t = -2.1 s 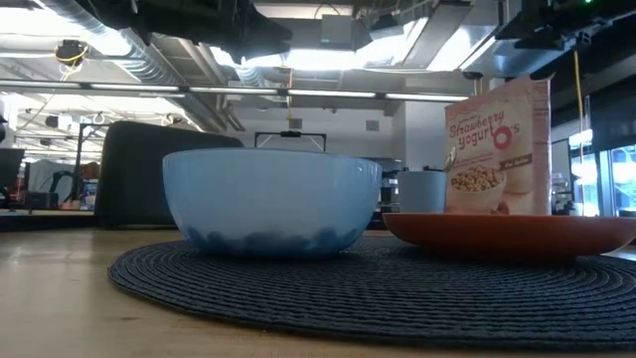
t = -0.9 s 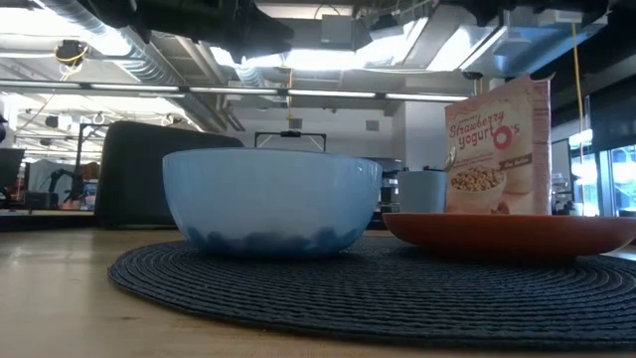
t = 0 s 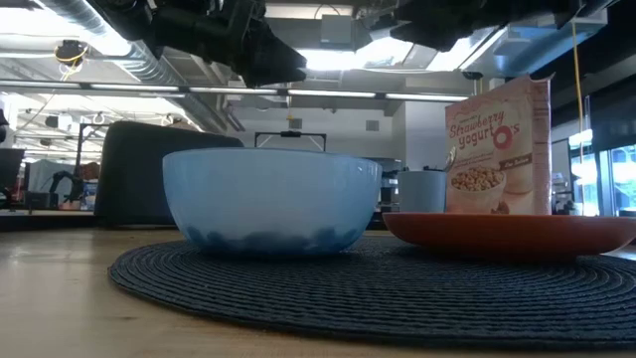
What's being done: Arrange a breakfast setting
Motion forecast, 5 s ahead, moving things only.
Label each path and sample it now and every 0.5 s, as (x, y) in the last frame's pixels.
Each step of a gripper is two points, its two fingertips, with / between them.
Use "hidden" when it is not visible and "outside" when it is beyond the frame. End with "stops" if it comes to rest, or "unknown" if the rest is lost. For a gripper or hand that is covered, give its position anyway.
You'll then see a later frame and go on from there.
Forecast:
bagel half: hidden hidden hidden hidden hidden hidden hidden (178, 119) (200, 76) (247, 59) (303, 65)
robot's left gripper: (306, 76)/(308, 64) (234, 67)/(238, 55) (198, 79)/(205, 78) (192, 111)/(198, 110) (181, 122)/(187, 121) (181, 131)/(185, 131) (182, 131)/(183, 131) (178, 103)/(179, 103) (194, 46)/(195, 43) (249, 38)/(248, 34) (294, 65)/(294, 61)
robot's right gripper: (393, 17)/(391, 35) (394, 31)/(396, 39) (391, 13)/(394, 20) (393, 30)/(397, 33) (394, 35)/(398, 38) (394, 35)/(398, 37) (394, 35)/(398, 37) (393, 28)/(397, 30) (385, 12)/(387, 22) (349, 10)/(351, 36) (337, 32)/(336, 61)

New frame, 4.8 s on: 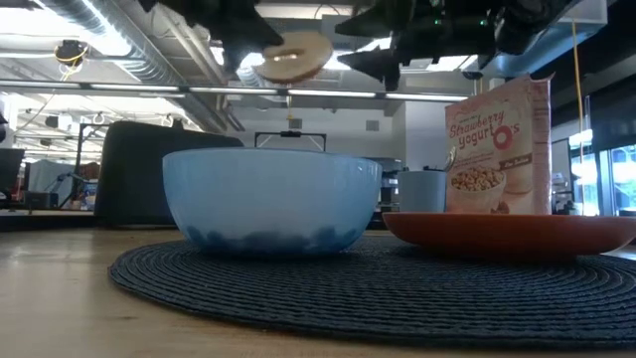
bagel half: (292, 58) (320, 77) (327, 68) (329, 70) (360, 94) (434, 139) (459, 187) hidden hidden hidden hidden
robot's left gripper: (282, 50)/(283, 46) (307, 67)/(308, 63) (313, 57)/(313, 53) (315, 55)/(315, 51) (306, 75)/(308, 64) (319, 59)/(322, 47) (320, 60)/(323, 48) (320, 60)/(323, 49) (314, 73)/(315, 63) (152, 51)/(143, 29) outside
robot's right gripper: (336, 31)/(338, 59) (339, 37)/(337, 65) (338, 45)/(337, 64) (339, 50)/(338, 58) (364, 73)/(364, 79) (435, 113)/(433, 122) (443, 167)/(442, 175) (436, 182)/(435, 192) (417, 158)/(416, 176) (400, 65)/(397, 80) (398, 59)/(395, 74)

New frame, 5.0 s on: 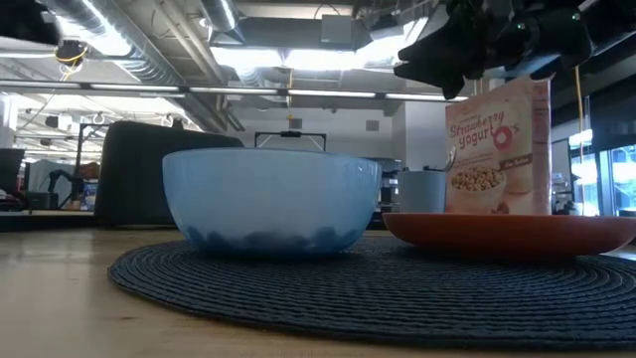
red apple: hidden hidden hidden hidden hidden hidden hidden hidden (4, 68) (182, 53) (332, 48)
robot's left gripper: outside outside outside outside outside outside outside outside (33, 42)/(32, 40) (249, 4)/(249, 4) (343, 11)/(343, 10)
robot's right gripper: (398, 59)/(395, 74) (400, 78)/(398, 90) (392, 76)/(394, 84) (390, 73)/(392, 81) (390, 74)/(392, 82) (391, 77)/(392, 86) (391, 78)/(393, 87) (391, 78)/(393, 87) (397, 53)/(389, 68) (396, 14)/(374, 47) (365, 25)/(348, 54)

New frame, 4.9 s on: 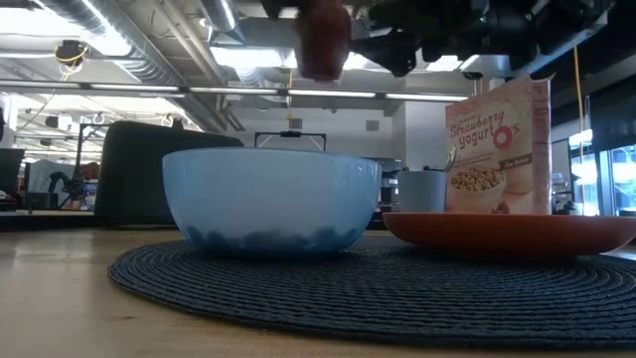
red apple: (324, 42) (364, 74) (403, 106) (443, 138) (509, 166) (530, 177) (539, 186) (547, 192) stops
robot's left gripper: (334, 2)/(334, 1) (365, 16)/(365, 16) (370, 24)/(370, 23) (359, 20)/(360, 12) (359, 23)/(360, 15) (358, 24)/(361, 16) (357, 26)/(360, 18) (356, 38)/(360, 32) (366, 73)/(370, 68) (346, 116)/(349, 112) (355, 120)/(355, 114)
robot's right gripper: (370, 18)/(351, 49) (358, 40)/(343, 68) (352, 47)/(345, 72) (433, 119)/(413, 143) (508, 158)/(467, 181) (554, 162)/(497, 189) (552, 168)/(487, 199) (511, 74)/(453, 112) (383, 77)/(384, 93) (401, 87)/(408, 96) (409, 93)/(413, 101)

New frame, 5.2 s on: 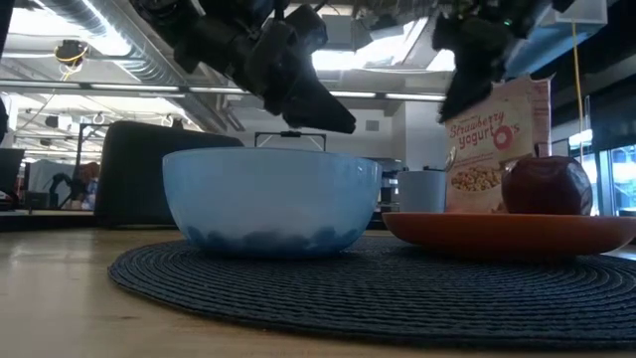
metal spoon with lilac handle: (431, 182) (431, 182) (431, 182) (431, 182) (431, 182) (431, 182) (431, 182) (431, 182) (431, 182) (431, 182) (425, 170)
robot's left gripper: (354, 129)/(353, 124) (350, 129)/(352, 125) (347, 108)/(350, 103) (344, 112)/(347, 108) stops
robot's right gripper: (440, 114)/(441, 123) (445, 104)/(453, 107) (451, 137)/(464, 141) (449, 143)/(464, 147) (449, 143)/(459, 146) (434, 132)/(447, 139) (434, 120)/(447, 125) (442, 143)/(455, 143) (445, 144)/(460, 145) (444, 157)/(456, 158) (449, 158)/(449, 158)

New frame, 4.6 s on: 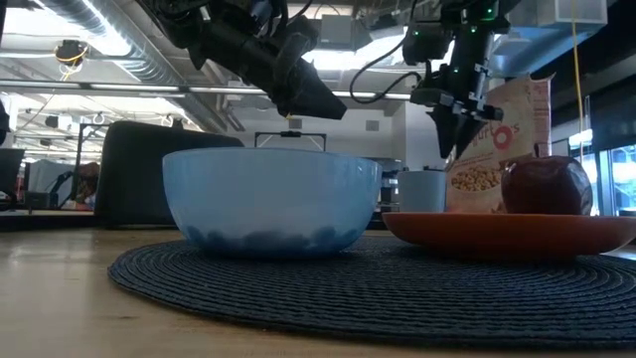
metal spoon with lilac handle: (431, 182) (424, 167) (405, 136) (368, 97) (344, 88) (345, 85) (340, 88) (317, 92) (320, 146) (346, 217) (345, 224)
robot's left gripper: (342, 115)/(345, 111) (342, 115)/(345, 111) (343, 113)/(346, 109) (361, 70)/(364, 67) (349, 80)/(355, 82) (360, 78)/(362, 71) (356, 83)/(356, 81) (348, 135)/(348, 132) (324, 209)/(325, 207) (322, 225)/(325, 222) (319, 227)/(325, 220)
robot's right gripper: (445, 157)/(454, 158) (449, 157)/(449, 157) (447, 99)/(447, 99) (398, 68)/(399, 68) (385, 65)/(385, 65) (389, 62)/(389, 62) (384, 58)/(384, 58) (381, 47)/(385, 55) (401, 25)/(406, 36) (402, 42)/(407, 51) (403, 41)/(408, 50)

